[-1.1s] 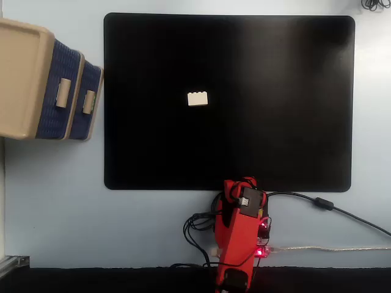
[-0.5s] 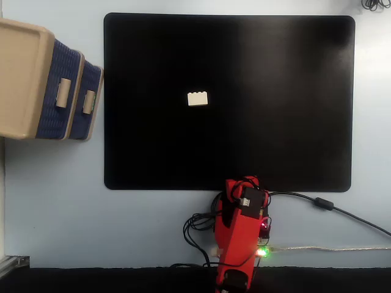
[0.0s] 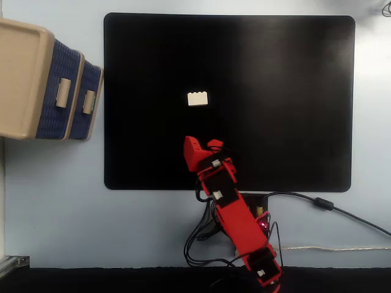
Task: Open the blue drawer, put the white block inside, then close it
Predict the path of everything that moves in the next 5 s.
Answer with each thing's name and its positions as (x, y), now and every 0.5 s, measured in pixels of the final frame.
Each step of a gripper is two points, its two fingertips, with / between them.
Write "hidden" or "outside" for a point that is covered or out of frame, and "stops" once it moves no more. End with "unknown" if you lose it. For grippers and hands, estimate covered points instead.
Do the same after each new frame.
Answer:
white block: (197, 99) (197, 99) (197, 99) (197, 99) (197, 99) (197, 99) (197, 99) (197, 99) hidden hidden (143, 111)
blue drawer with beige handle: (59, 95) (59, 95) (59, 95) (59, 95) (101, 105) (108, 107) stops
gripper: (201, 142)/(185, 140) (130, 114)/(121, 111) (99, 103)/(90, 99) (90, 105)/(87, 104) (135, 123)/(133, 121) (156, 122)/(150, 116) (195, 108)/(190, 95) (202, 116)/(197, 103) (201, 109)/(197, 95) (199, 109)/(197, 102) (135, 112)/(131, 103)

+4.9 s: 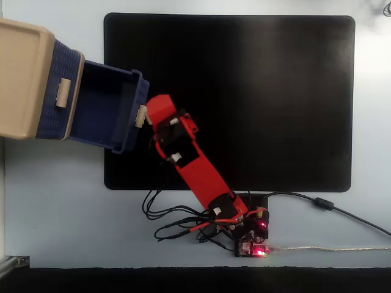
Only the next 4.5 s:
white block: (155, 113) (97, 103) (114, 101) (112, 100) (106, 98) hidden hidden hidden hidden hidden
blue drawer with beige handle: (108, 107) (108, 107) (108, 107) (106, 107) (93, 103) (62, 95) stops
gripper: (166, 116)/(162, 107) (106, 106)/(103, 97) (159, 128)/(145, 116) (166, 124)/(151, 118) (141, 121)/(126, 117) (103, 108)/(90, 99) (149, 119)/(133, 111) (251, 157)/(234, 157) (242, 191)/(228, 190) (242, 193)/(228, 191)

